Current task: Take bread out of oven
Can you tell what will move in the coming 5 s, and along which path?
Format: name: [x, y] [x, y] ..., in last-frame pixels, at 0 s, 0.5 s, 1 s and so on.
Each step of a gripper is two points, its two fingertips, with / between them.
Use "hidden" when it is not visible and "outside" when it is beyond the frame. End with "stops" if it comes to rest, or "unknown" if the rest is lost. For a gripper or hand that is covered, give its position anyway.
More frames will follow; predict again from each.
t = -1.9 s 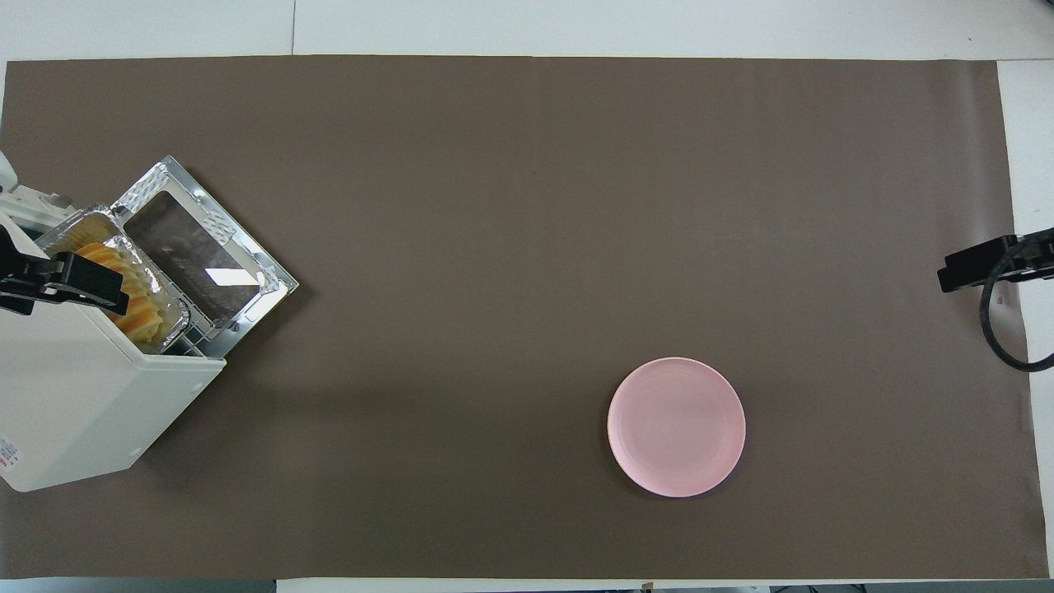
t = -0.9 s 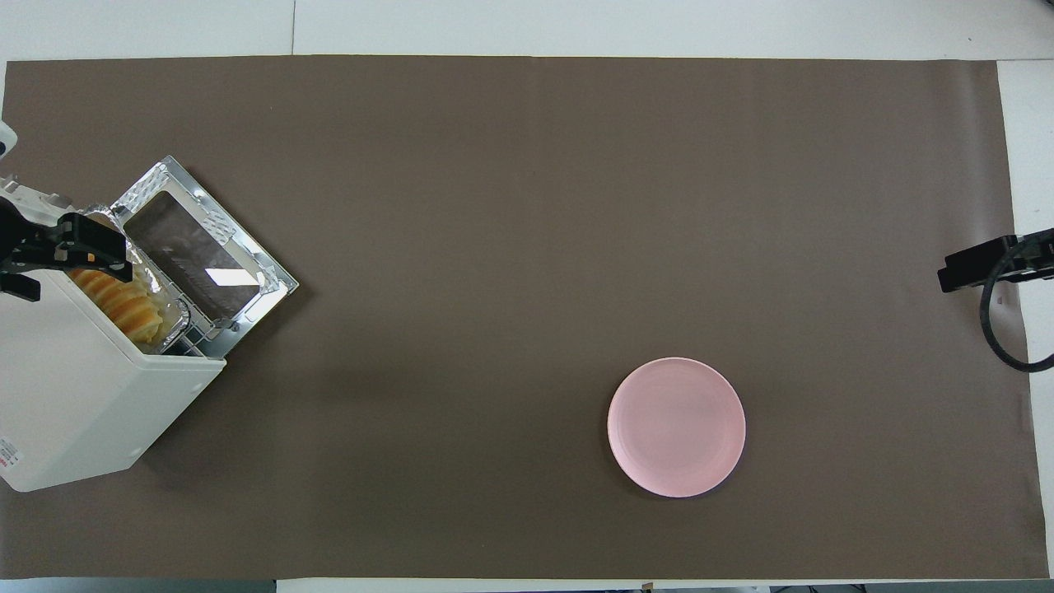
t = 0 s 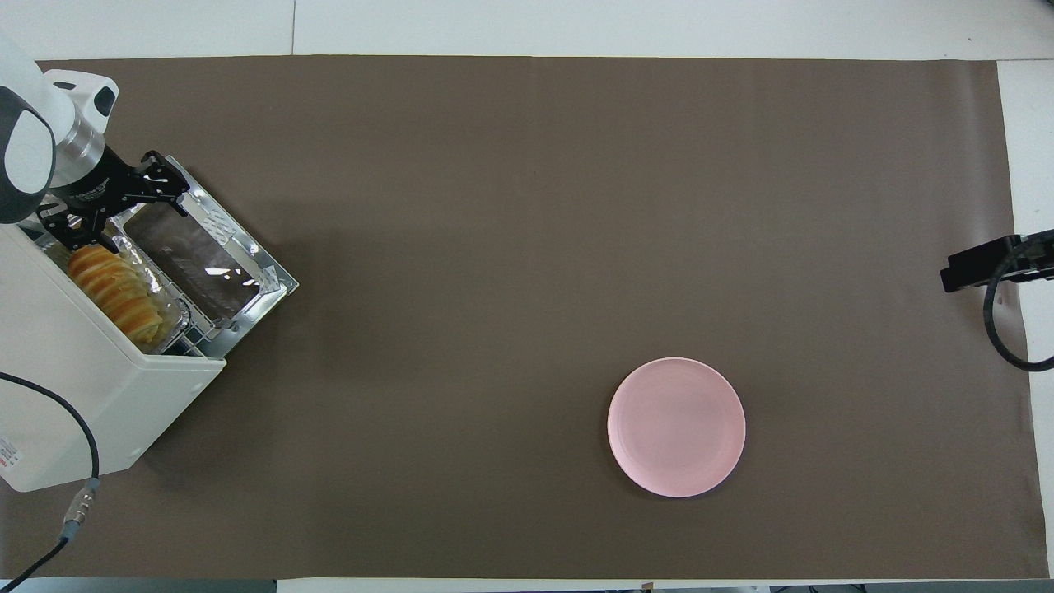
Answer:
aluminium foil tray: [114, 285] [114, 285] [118, 285] [150, 259] [237, 224] [436, 244] [499, 271] stops
golden ridged bread roll: [115, 293] [115, 293] [122, 292] [158, 247] [243, 206] hidden hidden hidden hidden [504, 265] [504, 265]
robot's left gripper: [175, 209]/[111, 243] [187, 229]/[129, 263] [163, 260]/[154, 264] [195, 209]/[194, 210] [370, 191]/[369, 192] [497, 239]/[496, 239] [540, 263]/[539, 262] [541, 233]/[494, 237] [376, 157]/[305, 183] [157, 191]/[73, 217] [120, 285]/[35, 307]
robot's right gripper: [1047, 268]/[952, 280] [1047, 268]/[952, 280] [1047, 268]/[952, 280] [1047, 268]/[952, 280] [1046, 268]/[951, 280] [1046, 268]/[951, 280] [1046, 268]/[951, 280] [1043, 264]/[948, 276] [926, 248]/[838, 257] [720, 242]/[647, 247] [596, 238]/[534, 237]

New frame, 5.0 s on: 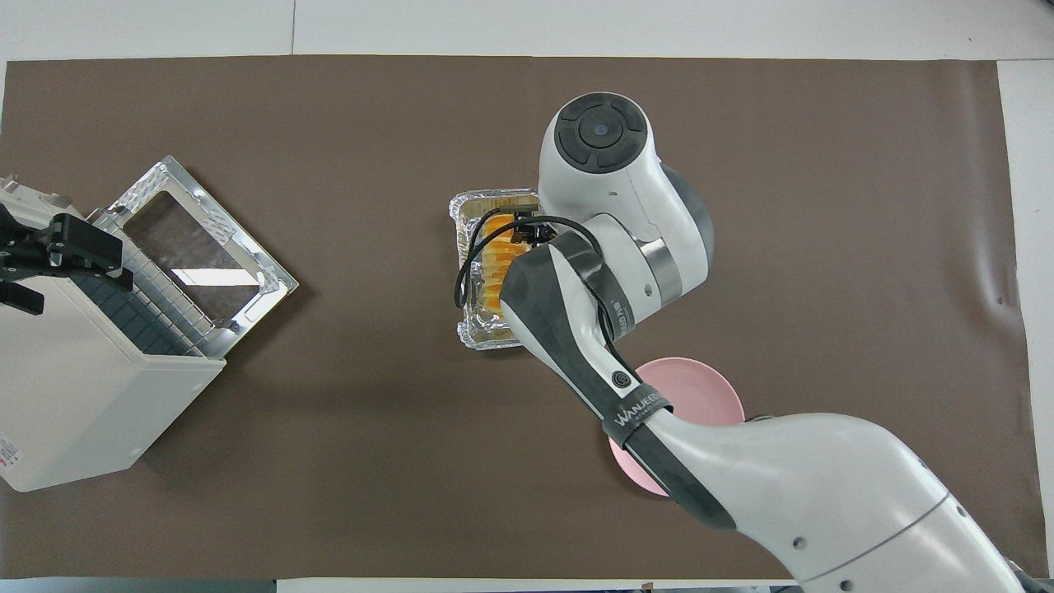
aluminium foil tray: [504, 269] [504, 269] [504, 269] [504, 269] [505, 269] [550, 248] [630, 222] [688, 232] stops
golden ridged bread roll: [504, 265] [504, 265] [504, 265] [504, 265] [505, 265] [554, 245] [631, 219] [685, 229] stops
robot's left gripper: [120, 287]/[35, 309] [116, 307]/[35, 326] [105, 303]/[21, 319] [121, 310]/[33, 319] stops
robot's right gripper: [595, 236]/[533, 236] [579, 243]/[522, 244] [587, 235]/[530, 235] [563, 235]/[537, 236] [552, 234]/[551, 234] [616, 201]/[614, 201] [698, 187]/[697, 187] [739, 198]/[737, 198] [733, 199]/[731, 199] [748, 200]/[715, 196] [742, 199]/[680, 193]

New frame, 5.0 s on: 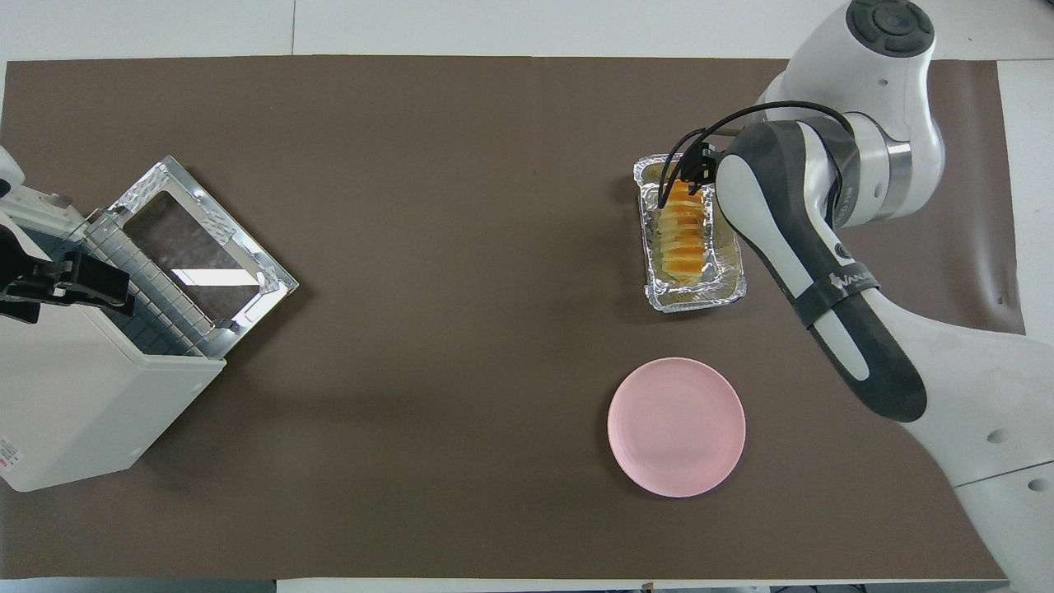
golden ridged bread roll: [682, 229] [682, 229] [682, 229] [682, 229] [695, 229] [717, 249] [695, 352] [689, 393] [674, 407] [667, 407] [662, 405]
robot's right gripper: [739, 199]/[677, 194] [717, 223]/[659, 219] [712, 227]/[656, 223] [693, 227]/[673, 226] [700, 221]/[693, 220] [722, 246]/[714, 246] [702, 351]/[694, 351] [695, 392]/[688, 392] [680, 406]/[673, 406] [695, 405]/[656, 404] [706, 387]/[640, 385]

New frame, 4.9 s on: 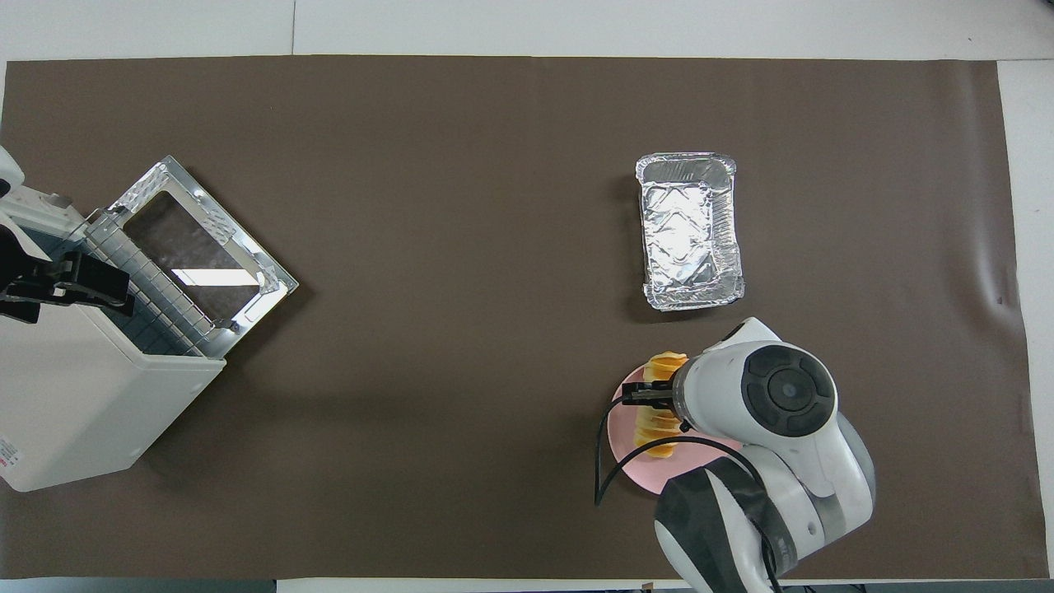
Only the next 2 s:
robot's right gripper: [705, 395]/[642, 394] [769, 306]/[697, 297] [937, 259]/[852, 263] outside/[962, 295] [1049, 279]/[952, 289]

